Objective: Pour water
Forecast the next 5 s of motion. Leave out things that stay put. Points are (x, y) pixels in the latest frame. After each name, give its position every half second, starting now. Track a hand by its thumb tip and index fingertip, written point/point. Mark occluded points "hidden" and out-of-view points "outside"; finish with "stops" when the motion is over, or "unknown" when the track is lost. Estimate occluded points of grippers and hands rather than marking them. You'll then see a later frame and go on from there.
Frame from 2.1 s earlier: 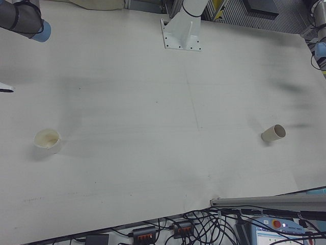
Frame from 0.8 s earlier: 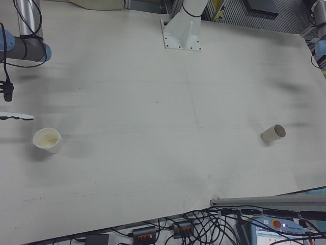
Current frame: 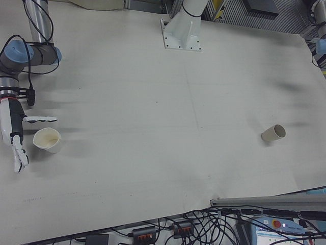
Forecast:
white paper cup: (48, 140) (49, 140) (50, 140) (49, 140) (47, 139) (32, 131) (45, 121) (55, 112) (52, 107) (49, 102) (45, 99)
left robot hand: (57, 119)/(25, 164) (64, 123)/(34, 167) (68, 126)/(42, 168) (64, 131)/(48, 161) (60, 135)/(55, 154) (46, 132)/(41, 149) (60, 125)/(56, 143) (69, 119)/(67, 138) (67, 115)/(65, 134) (65, 111)/(63, 130) (63, 109)/(60, 126)
right robot hand: outside outside outside outside outside outside outside (306, 98)/(323, 133) (293, 104)/(308, 140) (279, 111)/(293, 148) (268, 117)/(282, 153)

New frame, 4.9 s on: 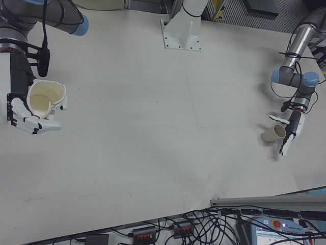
white paper cup: (46, 99) (42, 97) (28, 94) (19, 92) (52, 77) (93, 60) (132, 48) (157, 66) (182, 83) hidden hidden
tall beige cup: (274, 133) (272, 133) (271, 134) (272, 135) (247, 124) (218, 111) (193, 99) (196, 99) (200, 98) (226, 105) (255, 114)
left robot hand: (64, 109)/(61, 127) (60, 108)/(56, 126) (50, 106)/(41, 125) (43, 105)/(30, 126) (70, 89)/(69, 113) (103, 70)/(117, 98) (134, 56)/(162, 86) (158, 70)/(184, 95) (181, 84)/(206, 103) outside outside
right robot hand: (269, 116)/(283, 153) (265, 118)/(278, 153) (262, 122)/(272, 152) (264, 129)/(269, 143) (240, 118)/(241, 129) (211, 104)/(208, 114) (186, 91)/(181, 102) (191, 88)/(187, 103) (196, 85)/(193, 104) (220, 94)/(220, 111) (247, 105)/(249, 119)

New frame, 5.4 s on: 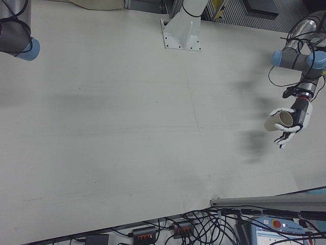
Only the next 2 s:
tall beige cup: (279, 121) (285, 123) (289, 124) stops
right robot hand: (270, 114)/(275, 125) (278, 117)/(282, 127) (282, 118)/(285, 128) stops

